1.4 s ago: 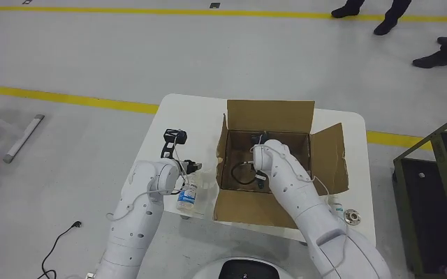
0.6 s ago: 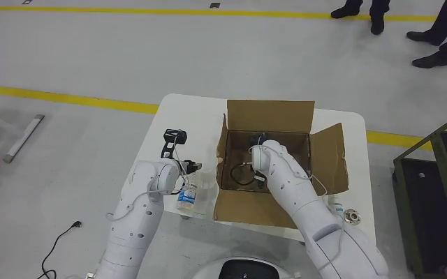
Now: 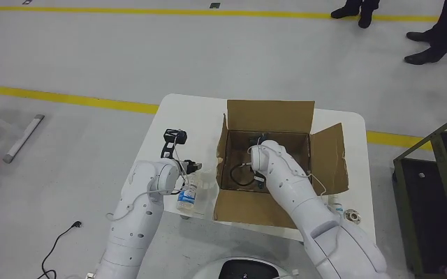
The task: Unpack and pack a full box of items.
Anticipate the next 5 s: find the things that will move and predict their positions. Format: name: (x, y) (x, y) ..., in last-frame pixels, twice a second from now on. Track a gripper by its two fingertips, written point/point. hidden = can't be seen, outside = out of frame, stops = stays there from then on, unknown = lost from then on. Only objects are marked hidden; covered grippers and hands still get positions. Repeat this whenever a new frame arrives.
green-handled adjustable wrench: (263, 172) (263, 172) (263, 165) (266, 160) (268, 159) (269, 153) (280, 153) (293, 151) (330, 146) (367, 170) (356, 199)
right gripper: (261, 165)/(266, 166) (261, 165)/(265, 166) (261, 158)/(265, 159) (263, 153)/(267, 153) (265, 151)/(269, 151) (265, 146)/(270, 146) (276, 145)/(281, 145) (290, 142)/(295, 142) (329, 134)/(335, 135) (367, 160)/(372, 162) (354, 191)/(359, 191)

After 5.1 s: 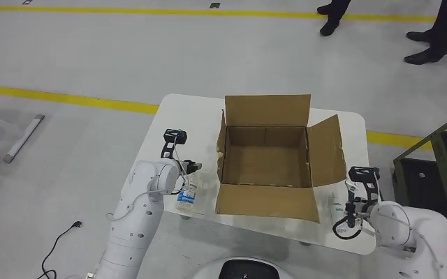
green-handled adjustable wrench: (351, 205) (334, 218) (330, 220) (325, 223) stops
left gripper: (202, 165)/(200, 168) (202, 165)/(200, 168) (202, 165)/(200, 168) (202, 165)/(200, 168) (202, 165)/(200, 168) (202, 165)/(200, 168) (202, 165)/(200, 168) (202, 165)/(200, 168) (201, 172)/(199, 174) (198, 191)/(196, 192) (199, 192)/(196, 194)
right gripper: (349, 197)/(354, 197) (330, 210)/(336, 210) (326, 212)/(331, 212) (322, 215)/(327, 214) (319, 211)/(330, 210) (333, 200)/(346, 194) (360, 183)/(371, 172) (368, 168)/(381, 158) (378, 164)/(393, 153) stops

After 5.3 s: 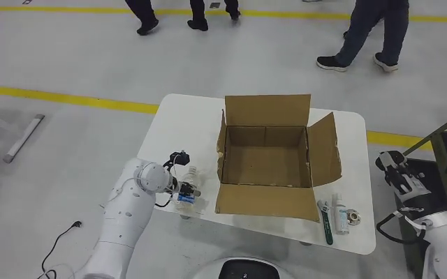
cardboard box: (268, 158) (268, 158) (268, 158) (268, 158) (268, 158) (268, 158) (268, 158) (267, 157) (266, 158) (262, 162) (261, 163)
clear water bottle with blue label: (188, 191) (188, 191) (188, 191) (187, 189) (183, 181) (179, 172) (179, 172) (179, 172) (179, 172) (179, 171) (180, 165)
left gripper: (200, 193)/(198, 195) (201, 195)/(197, 196) (199, 197)/(193, 194) (195, 197)/(188, 190) (190, 189)/(184, 184) (188, 180)/(182, 178) (188, 180)/(182, 178) (187, 180)/(182, 178) (187, 181)/(182, 178) (187, 180)/(182, 178) (189, 174)/(183, 172)
right gripper: (378, 164)/(393, 153) (378, 164)/(393, 153) (378, 164)/(393, 153) (378, 164)/(393, 152) (375, 164)/(385, 152) (358, 165)/(358, 153) (341, 167)/(337, 156) (337, 170)/(335, 162) (333, 175)/(332, 170) (328, 186)/(326, 181) (336, 180)/(334, 170)

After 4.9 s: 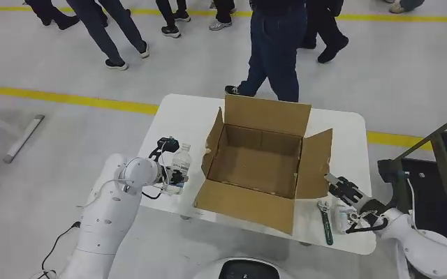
cardboard box: (261, 163) (261, 163) (261, 163) (261, 163) (261, 163) (261, 163) (257, 162) (252, 161) (247, 161) (247, 168) (248, 168)
clear water bottle with blue label: (179, 170) (184, 144) (187, 142) (238, 133) (243, 139) (249, 150) (249, 156) (248, 160) (247, 164) stops
left gripper: (188, 179)/(182, 176) (196, 154)/(189, 153) (198, 153)/(191, 151) (247, 149)/(237, 142) (252, 153)/(242, 148) (257, 163)/(247, 157) (257, 167)/(247, 162) (256, 169)/(246, 164) (254, 172)/(245, 167) stops
right gripper: (328, 183)/(325, 175) (372, 169)/(368, 148) (382, 172)/(376, 146) (382, 172)/(376, 146) (382, 172)/(376, 146) (382, 172)/(376, 146) (382, 169)/(379, 147) (382, 165)/(384, 147) (382, 161)/(389, 148) (382, 162)/(388, 147) (382, 169)/(379, 145)

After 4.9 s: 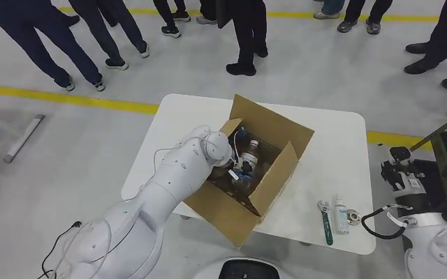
cardboard box: (248, 168) (248, 168) (248, 168) (248, 168) (248, 168) (247, 168) (249, 166) (273, 170) (267, 167) (259, 165) (258, 165)
clear water bottle with blue label: (247, 167) (242, 169) (235, 167) (227, 165) (224, 163) (220, 161) (225, 161) (259, 171) (280, 175) (283, 176) (284, 177)
left gripper: (256, 174)/(245, 167) (260, 174)/(240, 169) (257, 169)/(238, 163) (254, 163)/(237, 156) (233, 169)/(222, 164) (220, 165)/(213, 163) (225, 157)/(218, 157) (230, 145)/(226, 149) (219, 147)/(216, 151) (219, 148)/(215, 151) (225, 145)/(222, 148)
right gripper: (383, 169)/(381, 145) (381, 172)/(374, 146) (379, 171)/(373, 146) (378, 170)/(371, 146) (382, 172)/(375, 147) (382, 172)/(377, 147) (384, 173)/(378, 146) (384, 172)/(378, 146) (382, 174)/(376, 148) (373, 176)/(366, 152) (335, 180)/(362, 163)

